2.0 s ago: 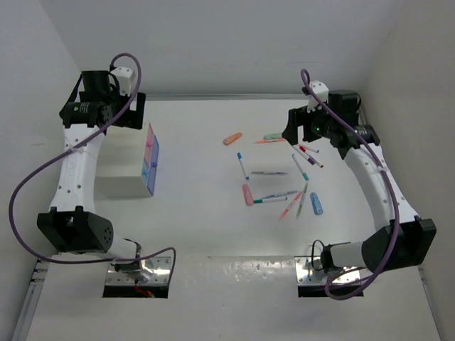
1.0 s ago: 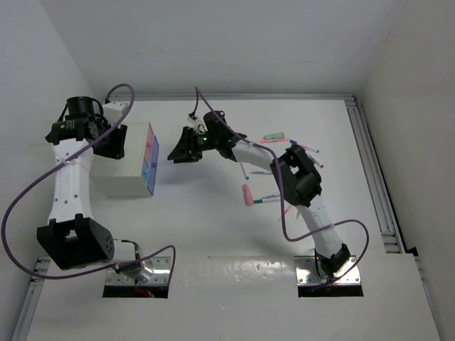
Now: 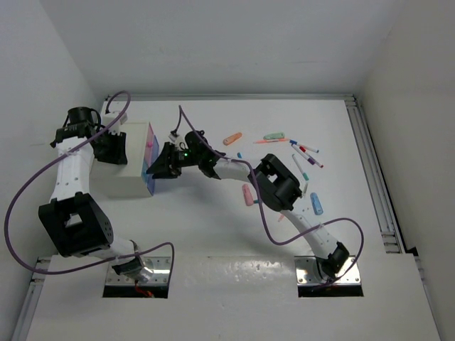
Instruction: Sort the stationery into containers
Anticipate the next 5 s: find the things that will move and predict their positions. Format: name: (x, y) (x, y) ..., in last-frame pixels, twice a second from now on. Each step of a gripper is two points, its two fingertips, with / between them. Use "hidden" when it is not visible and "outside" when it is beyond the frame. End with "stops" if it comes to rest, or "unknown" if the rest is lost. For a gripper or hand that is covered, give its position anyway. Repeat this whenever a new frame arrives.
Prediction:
light blue drawer: (132, 171) (132, 171) (132, 171) (132, 171) (134, 171) (144, 171) (156, 172) (161, 172) stops
robot's left gripper: (120, 160)/(127, 162) (120, 160)/(127, 161) (120, 159)/(127, 161) (120, 159)/(127, 160) (120, 158)/(126, 160) (120, 157)/(125, 158) (120, 155)/(125, 156) (120, 155)/(126, 156) (121, 153)/(127, 154) (117, 137)/(128, 140) (100, 127)/(124, 132)
robot's right gripper: (148, 172)/(152, 176) (145, 170)/(149, 174) (144, 170)/(147, 173) (144, 171)/(147, 173) (145, 172)/(147, 173) (160, 171)/(161, 172) (175, 172)/(176, 173) (180, 172)/(181, 174) (186, 168)/(193, 175) (206, 158)/(212, 159) (239, 190)/(249, 185)

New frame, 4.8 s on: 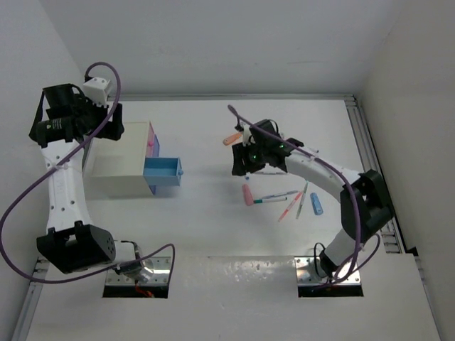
pink correction tape: (247, 195) (247, 195) (247, 195) (217, 159) (173, 161) (160, 167) (165, 173) stops
robot's left gripper: (101, 122)/(124, 128) (98, 132)/(122, 137) (98, 135)/(122, 140) (102, 139)/(125, 143) (106, 138)/(129, 141) (109, 141)/(131, 144) stops
robot's right gripper: (233, 173)/(243, 169) (246, 198)/(256, 193) (244, 198)/(250, 195) (220, 166)/(223, 163) (158, 156)/(158, 151) (157, 164)/(158, 160) (157, 168)/(160, 156) (184, 125)/(197, 120) (222, 125)/(236, 128) (225, 134)/(242, 134) (227, 138)/(243, 139)

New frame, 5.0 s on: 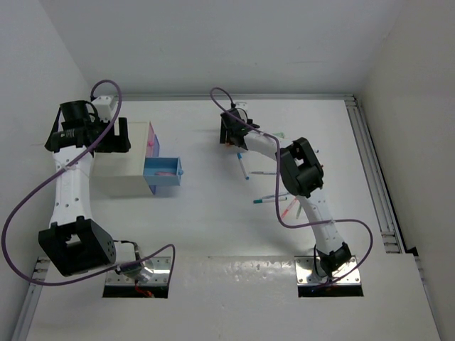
orange correction tape: (233, 141) (236, 141) (234, 139) (206, 128) (173, 148) (161, 168) (165, 173) stops
robot's right gripper: (227, 138)/(243, 139) (231, 138)/(241, 138) (238, 138)/(243, 138) (214, 120)/(218, 118) (159, 156)/(160, 152) (159, 168)/(160, 163) (167, 159)/(170, 148) (255, 123)/(258, 118) (263, 135)/(270, 126) (259, 138)/(266, 127) (266, 139)/(272, 127)

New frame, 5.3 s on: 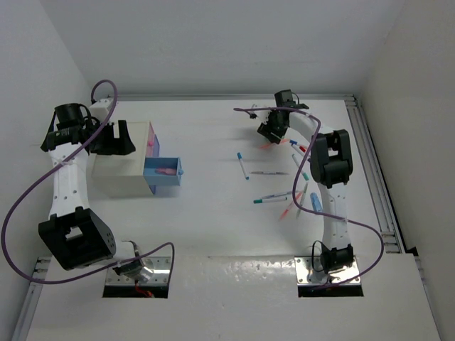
green correction tape: (273, 137) (272, 135) (270, 129) (247, 125) (194, 135) (164, 158) hidden hidden hidden hidden hidden
robot's right gripper: (271, 141)/(276, 129) (274, 138)/(275, 134) (273, 133)/(273, 133) (259, 125)/(260, 124) (191, 130)/(192, 129) (165, 157)/(165, 157) (162, 163)/(163, 151) (267, 162)/(274, 154) (312, 202)/(321, 198) (313, 204)/(323, 201) (314, 205)/(319, 203)

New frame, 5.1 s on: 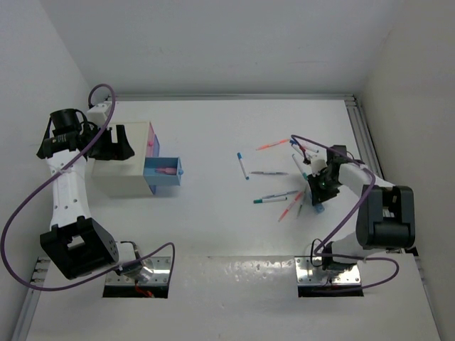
light blue drawer: (162, 171) (162, 171) (162, 171) (162, 171) (162, 171) (162, 171) (162, 171) (159, 170) (146, 171) (136, 171) (134, 170)
blue correction tape: (316, 202) (238, 118) (171, 155) (166, 162) (164, 167) (163, 171) (163, 171) (159, 170) hidden hidden hidden
robot's right gripper: (313, 203)/(317, 201) (235, 119)/(238, 115) (169, 159)/(170, 154) (161, 160)/(161, 155) (159, 164)/(162, 152) (191, 136)/(192, 136) (185, 166)/(185, 166) (177, 168)/(177, 168) (159, 171)/(159, 171) (148, 176)/(149, 176) (147, 173)/(149, 173)

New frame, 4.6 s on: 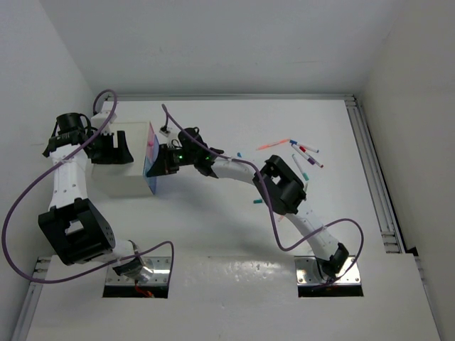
robot's right gripper: (147, 175)/(148, 175) (149, 170)/(151, 170) (155, 144)/(161, 145) (154, 146)/(159, 148) (154, 145)/(158, 147) (150, 144)/(154, 145) (151, 147)/(154, 149) (151, 146)/(154, 148) (150, 144)/(153, 145) stops

